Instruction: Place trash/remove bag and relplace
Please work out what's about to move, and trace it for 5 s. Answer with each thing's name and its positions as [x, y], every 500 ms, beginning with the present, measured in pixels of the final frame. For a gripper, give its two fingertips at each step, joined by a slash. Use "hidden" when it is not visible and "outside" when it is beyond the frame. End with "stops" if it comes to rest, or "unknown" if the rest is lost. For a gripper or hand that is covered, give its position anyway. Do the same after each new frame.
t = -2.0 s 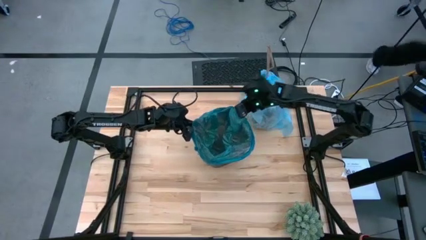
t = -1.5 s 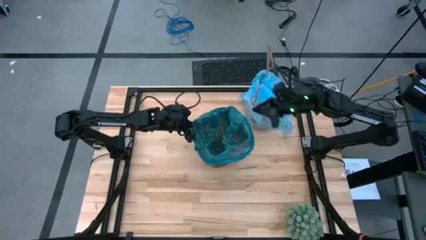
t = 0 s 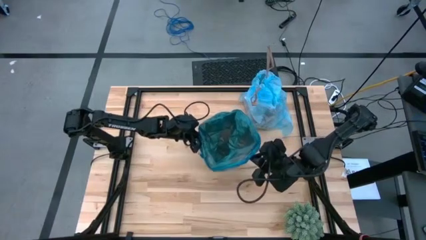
robot's left gripper: [204, 136]/[204, 136] [204, 137]/[204, 137] [204, 137]/[204, 137] [204, 137]/[204, 137] [201, 133]/[201, 133] [197, 131]/[197, 131] [202, 123]/[202, 123] [208, 137]/[208, 137] [203, 119]/[203, 119] [207, 125]/[207, 125] [211, 140]/[211, 140]
robot's right gripper: [250, 157]/[250, 157] [252, 163]/[252, 163] [250, 158]/[250, 158] [253, 162]/[253, 162] [246, 167]/[246, 167] [243, 168]/[243, 168] [242, 166]/[242, 166] [242, 166]/[242, 166] [242, 164]/[242, 164] stops

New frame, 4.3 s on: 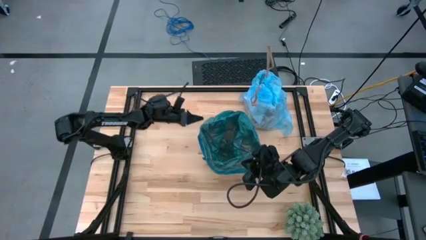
teal plastic trash bag: [229, 143] [230, 144] [232, 145] [232, 145] [232, 145] [219, 142] [219, 142] [218, 143] [211, 146] stops
small trash bin: [229, 143] [230, 144] [232, 146] [232, 146] [232, 146] [219, 143] [219, 143] [218, 143] [211, 147] stops
robot's left gripper: [204, 117]/[204, 117] [210, 136]/[210, 136] [211, 141]/[211, 141] [200, 127]/[200, 127] [189, 119]/[189, 119] [185, 118]/[185, 118] [185, 118]/[185, 118] [185, 120]/[185, 120] [183, 121]/[183, 121] [177, 117]/[177, 117] [174, 116]/[174, 116]
robot's right gripper: [242, 163]/[242, 163] [242, 162]/[242, 162] [243, 158]/[243, 158] [270, 143]/[270, 143] [264, 153]/[264, 153] [241, 155]/[241, 155] [254, 125]/[254, 125] [234, 120]/[234, 120] [228, 129]/[228, 129] [227, 131]/[227, 131] [247, 145]/[247, 145]

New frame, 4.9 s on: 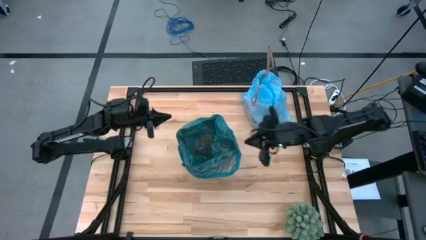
robot's left gripper: [173, 117]/[173, 117] [182, 100]/[182, 100] [171, 108]/[171, 108] [173, 120]/[173, 120] [176, 136]/[176, 136] [171, 134]/[171, 134] [168, 136]/[168, 136] stops
robot's right gripper: [243, 141]/[243, 141] [256, 141]/[256, 141] [268, 137]/[268, 137] [268, 137]/[268, 137] [268, 140]/[268, 140] stops

